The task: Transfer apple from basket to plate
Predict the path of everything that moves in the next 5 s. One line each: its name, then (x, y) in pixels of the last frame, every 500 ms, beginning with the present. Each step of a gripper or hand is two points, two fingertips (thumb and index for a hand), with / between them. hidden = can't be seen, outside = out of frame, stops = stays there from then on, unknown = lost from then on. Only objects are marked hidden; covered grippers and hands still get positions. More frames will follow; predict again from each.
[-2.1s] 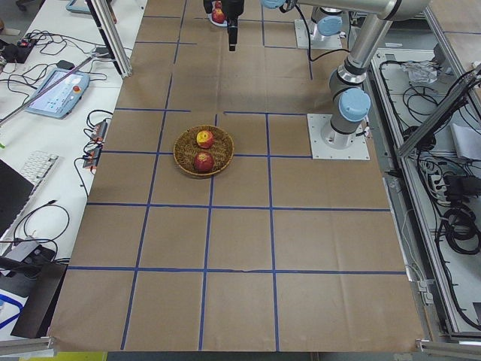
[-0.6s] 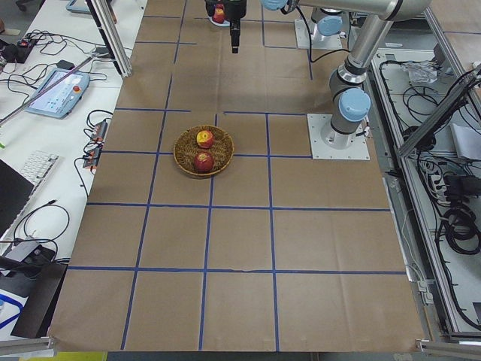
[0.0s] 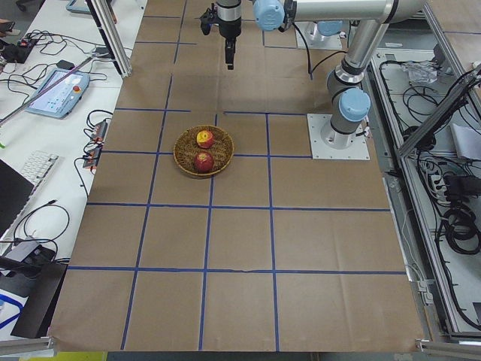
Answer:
red and yellow apple: (205, 139) (205, 139) (205, 139) (205, 139) (205, 139) (205, 139) (205, 139) (204, 137) (205, 125) (206, 104) (210, 82)
human hand: (5, 33)/(8, 28) (11, 28)/(14, 18) (14, 21)/(20, 14) (15, 19)/(22, 16) (16, 23)/(21, 24) (17, 27)/(20, 31) outside outside outside outside outside
robot's left gripper: (229, 74)/(231, 58) (215, 104)/(219, 88) (207, 125)/(211, 109) (203, 134)/(209, 118) (202, 141)/(207, 125) (204, 145)/(209, 129) (204, 147)/(209, 133) (205, 148)/(207, 138) (205, 132)/(205, 123) (209, 98)/(208, 90) (211, 79)/(210, 73)

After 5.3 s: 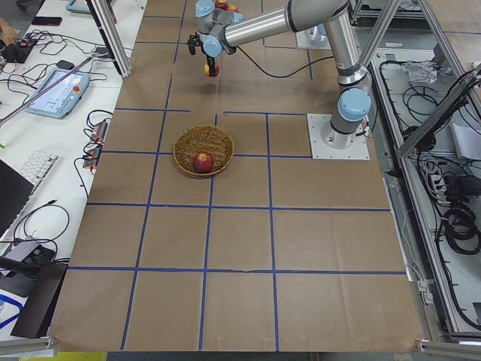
robot's left gripper: (213, 76)/(212, 70) (216, 76)/(215, 70) (219, 77)/(218, 70) (220, 77)/(219, 70) (219, 76)/(218, 66) (214, 63)/(213, 50) (223, 56)/(225, 41) (234, 53)/(236, 38) (237, 59)/(239, 43) stops
robot's right gripper: outside outside outside outside outside outside (229, 4)/outside (219, 40)/(223, 29) (216, 65)/(218, 53) (219, 75)/(221, 63) (218, 77)/(219, 66)

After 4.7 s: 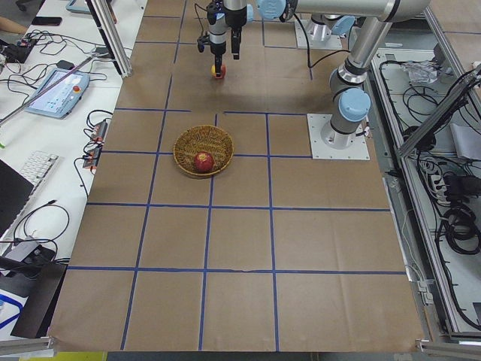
red and yellow apple: (218, 71) (215, 59) (212, 47) hidden hidden hidden hidden hidden hidden hidden hidden
robot's right gripper: (220, 77)/(221, 65) (216, 75)/(217, 68) (211, 66)/(212, 60) (211, 28)/(211, 22) outside outside (226, 2)/outside (224, 3)/outside (226, 4)/outside outside outside

